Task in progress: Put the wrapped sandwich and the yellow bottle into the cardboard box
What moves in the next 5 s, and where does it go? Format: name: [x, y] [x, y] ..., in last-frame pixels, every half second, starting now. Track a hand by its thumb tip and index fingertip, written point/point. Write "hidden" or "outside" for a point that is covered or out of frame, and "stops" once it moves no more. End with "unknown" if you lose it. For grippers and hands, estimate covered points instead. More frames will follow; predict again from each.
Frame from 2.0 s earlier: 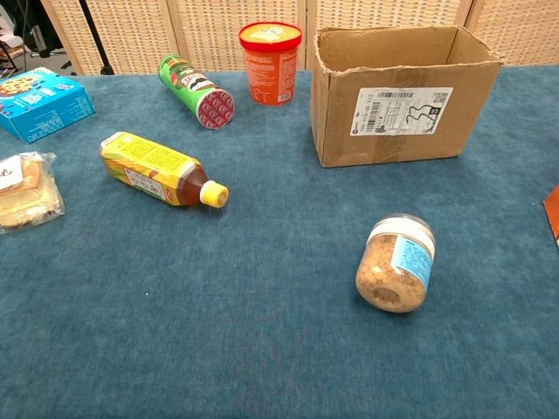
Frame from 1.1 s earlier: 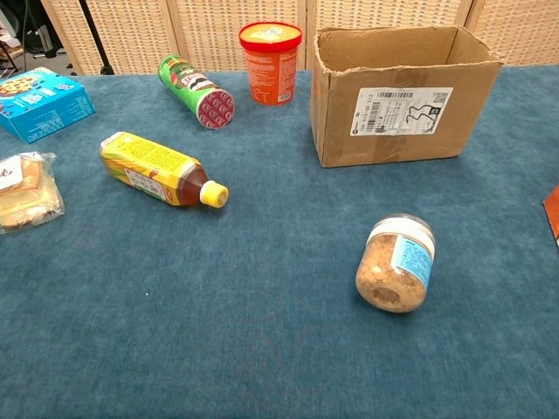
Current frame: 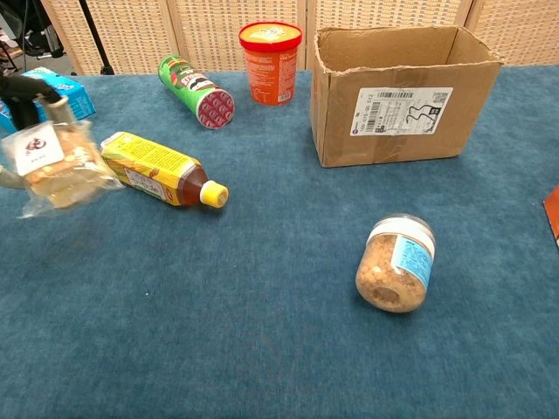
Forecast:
wrapped sandwich: [61, 166] [192, 229] [239, 272] [238, 275] [238, 275] [238, 275] [238, 275] [238, 277] [236, 280] [231, 235] [310, 3]
left robot hand: [24, 183]/[70, 127] [148, 240]/[220, 188] [199, 278]/[308, 177] [103, 182]/[173, 44] outside outside outside outside outside outside outside
right robot hand: outside outside outside outside outside [465, 339]/[301, 225] [297, 343]/[146, 255] [265, 305]/[139, 237] [276, 300]/[170, 252] [250, 301]/[167, 255] outside

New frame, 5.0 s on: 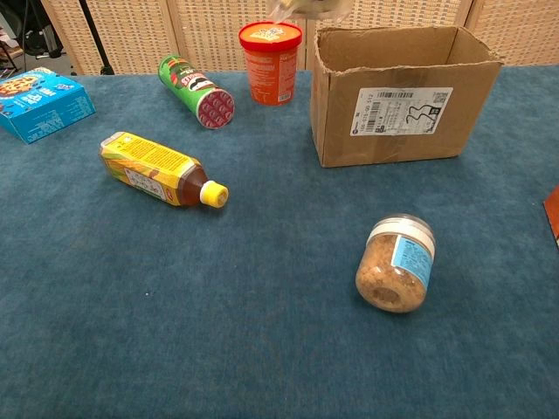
wrapped sandwich: [310, 3] [395, 5] hidden hidden hidden hidden hidden hidden hidden hidden hidden
yellow bottle: [160, 171] [160, 171] [160, 171] [160, 171] [160, 171] [160, 171] [156, 175] [202, 171] [263, 203] [279, 226] [286, 236]
left robot hand: outside outside outside outside [0, 131]/[73, 54] [93, 177]/[173, 110] [143, 199]/[196, 165] [185, 195]/[242, 173] [231, 217]/[300, 214] [236, 224]/[317, 219] [213, 175]/[336, 116]
right robot hand: outside [404, 12]/[365, 0] [412, 37]/[367, 0] outside outside outside outside outside outside outside outside

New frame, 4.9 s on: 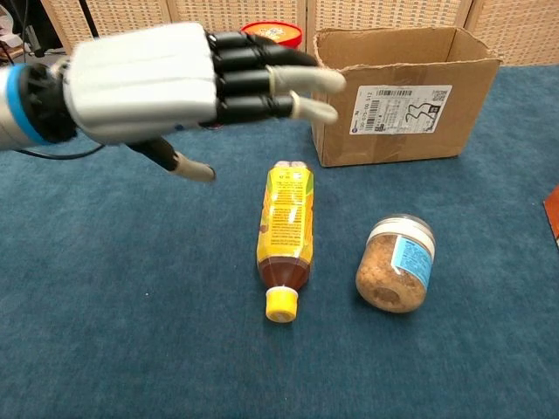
yellow bottle: [286, 236] [286, 236] [286, 236] [286, 236] [286, 236] [286, 236] [286, 236] [294, 236] [319, 19] [380, 9] [425, 10]
right robot hand: outside outside [498, 133]/[383, 36] [366, 175]/[234, 161] [332, 180]/[209, 193] [345, 189]/[233, 203] [324, 200]/[250, 207] [322, 201]/[264, 205] [360, 15]/[293, 0] outside [482, 7]/[437, 0]

